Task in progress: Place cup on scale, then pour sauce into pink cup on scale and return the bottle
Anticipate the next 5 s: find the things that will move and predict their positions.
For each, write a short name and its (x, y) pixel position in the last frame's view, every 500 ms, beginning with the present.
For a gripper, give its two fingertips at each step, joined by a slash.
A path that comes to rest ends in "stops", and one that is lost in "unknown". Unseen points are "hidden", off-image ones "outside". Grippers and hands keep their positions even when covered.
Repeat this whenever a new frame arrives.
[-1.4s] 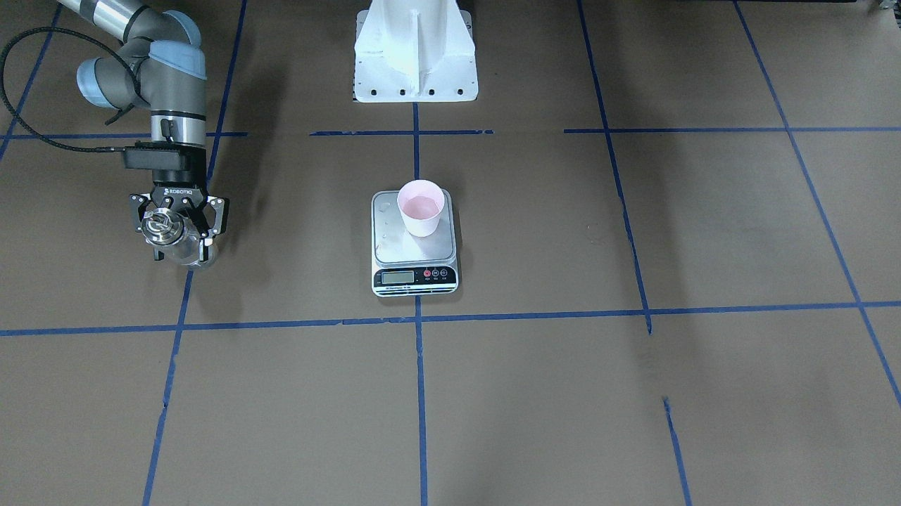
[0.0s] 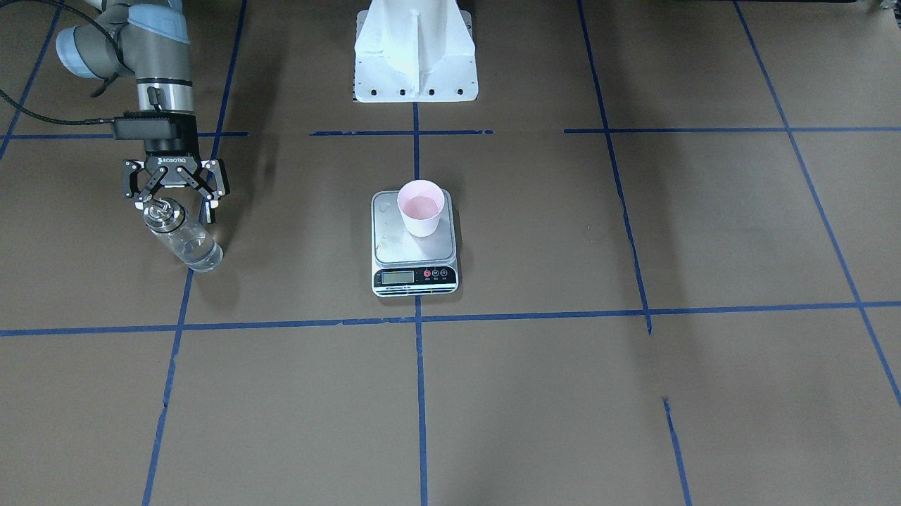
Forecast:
robot's right gripper: (213, 229)/(157, 231) (194, 181)/(136, 182) (184, 122)/(118, 114) (157, 127)/(80, 120) (45, 195)/outside outside outside outside outside outside outside

